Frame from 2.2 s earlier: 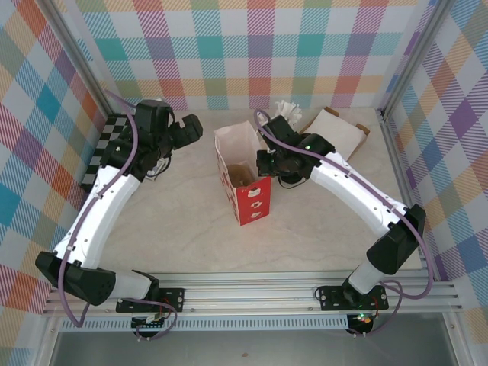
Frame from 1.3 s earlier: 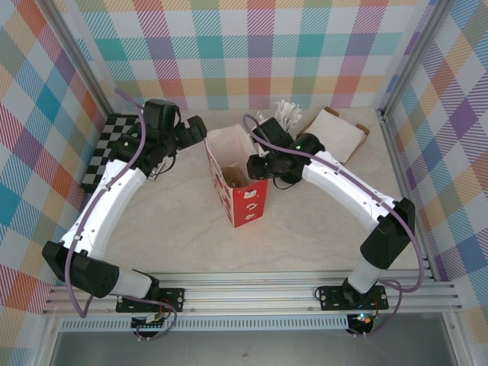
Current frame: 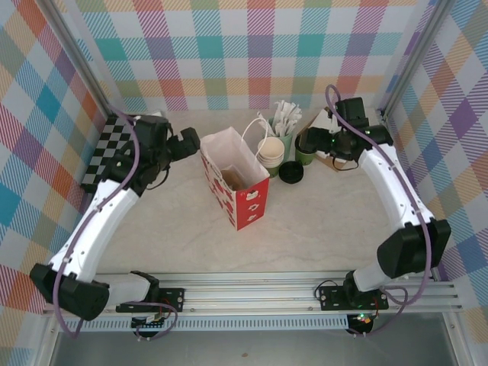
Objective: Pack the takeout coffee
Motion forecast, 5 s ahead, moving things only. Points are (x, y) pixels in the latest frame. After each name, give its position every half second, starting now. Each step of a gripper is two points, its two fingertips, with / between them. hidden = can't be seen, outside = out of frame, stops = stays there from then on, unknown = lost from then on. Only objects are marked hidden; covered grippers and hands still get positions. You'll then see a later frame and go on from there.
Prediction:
green coffee cup with black lid: (306, 150) (306, 150) (306, 150) (306, 150) (310, 157) (315, 178) (309, 194) (300, 195) stops
robot's left gripper: (162, 147)/(190, 136) (151, 154)/(179, 141) (150, 165)/(177, 150) (150, 165)/(178, 151) (155, 164)/(183, 151) (158, 161)/(184, 147) (160, 158)/(185, 142) (163, 160)/(186, 143) stops
robot's right gripper: (306, 142)/(333, 148) (303, 145)/(327, 150) (300, 138)/(323, 143) (298, 141)/(320, 146) (300, 143)/(319, 147) (311, 172)/(331, 175) (299, 189)/(319, 191) (291, 190)/(312, 190) (291, 193)/(316, 195) stops

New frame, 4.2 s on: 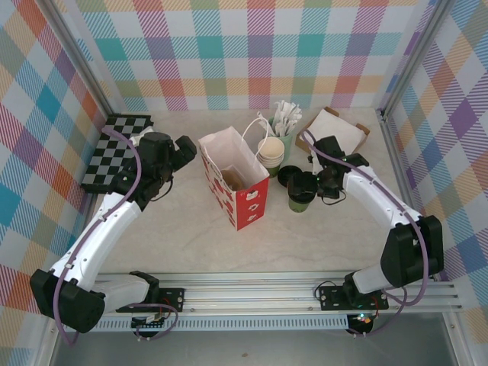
green coffee cup with black lid: (300, 197) (300, 197) (300, 197) (300, 197) (300, 197) (300, 197) (301, 196) (303, 193) (308, 179) (309, 151) (299, 111)
robot's left gripper: (162, 161)/(186, 144) (162, 162)/(186, 146) (162, 162)/(186, 146) (162, 162)/(187, 147) (162, 163)/(187, 147) (162, 165)/(187, 149) (162, 165)/(187, 149) (162, 164)/(187, 149) (158, 152)/(184, 137) (170, 139)/(201, 127) (184, 148)/(214, 143)
robot's right gripper: (292, 190)/(318, 193) (290, 193)/(316, 194) (288, 194)/(315, 192) (288, 194)/(315, 191) (288, 197)/(315, 192) (287, 197)/(314, 193) (290, 197)/(313, 194) (292, 196)/(315, 192) (299, 183)/(323, 179) (303, 158)/(329, 154) (290, 120)/(318, 112)

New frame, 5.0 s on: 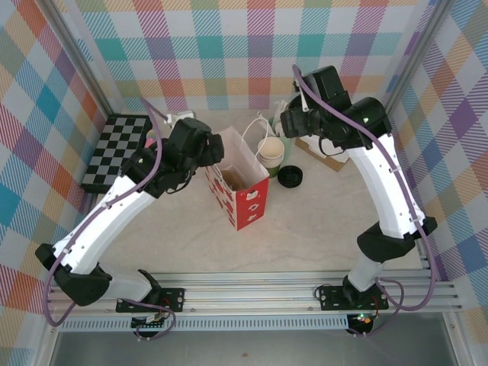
red and white paper bag: (236, 178) (236, 179) (236, 180) (241, 183) (248, 185) (254, 185) (253, 186) (250, 187) stops
green coffee cup with black lid: (299, 111) (257, 118) (243, 142) (253, 160) (262, 164) (266, 167) (257, 173) (252, 179) (250, 184) stops
robot's left gripper: (184, 147)/(214, 142) (197, 153)/(206, 152) (209, 154)/(210, 153) (223, 152)/(223, 152) (227, 155)/(228, 155) (226, 162)/(227, 162) (227, 162)/(228, 162) (218, 167)/(220, 167) (170, 155)/(197, 149) (205, 132)/(226, 138) (222, 138)/(235, 149)
robot's right gripper: (290, 120)/(319, 112) (252, 124)/(279, 109) (234, 157)/(257, 143) (246, 177)/(268, 163) (266, 172)/(290, 159) (260, 174)/(284, 162) (250, 173)/(275, 167) (246, 177)/(271, 173) (236, 182)/(260, 177) (242, 192)/(265, 184) (242, 193)/(264, 183)

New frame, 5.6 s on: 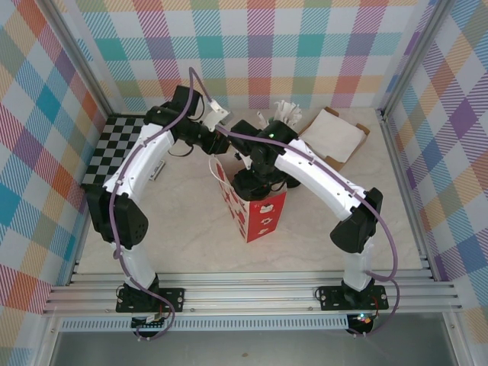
robot's left gripper: (228, 145)/(230, 147) (225, 149)/(225, 149) (219, 151)/(220, 151) stops
robot's right gripper: (245, 194)/(267, 184) (246, 199)/(267, 187) (246, 200)/(266, 187) (244, 202)/(264, 189) stops

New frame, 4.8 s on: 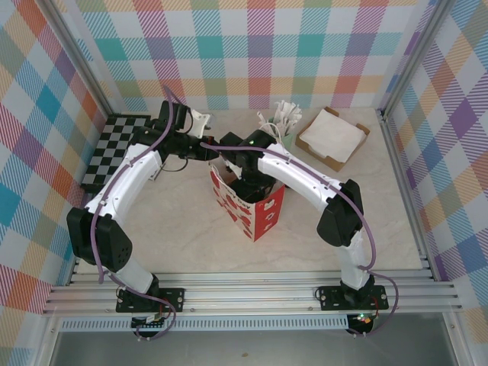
robot's right gripper: (242, 203)/(261, 190) (244, 205)/(262, 191) (244, 204)/(263, 191) (245, 205)/(263, 191) (245, 207)/(264, 193) (245, 207)/(263, 194) (246, 207)/(264, 195) (249, 208)/(268, 196) stops

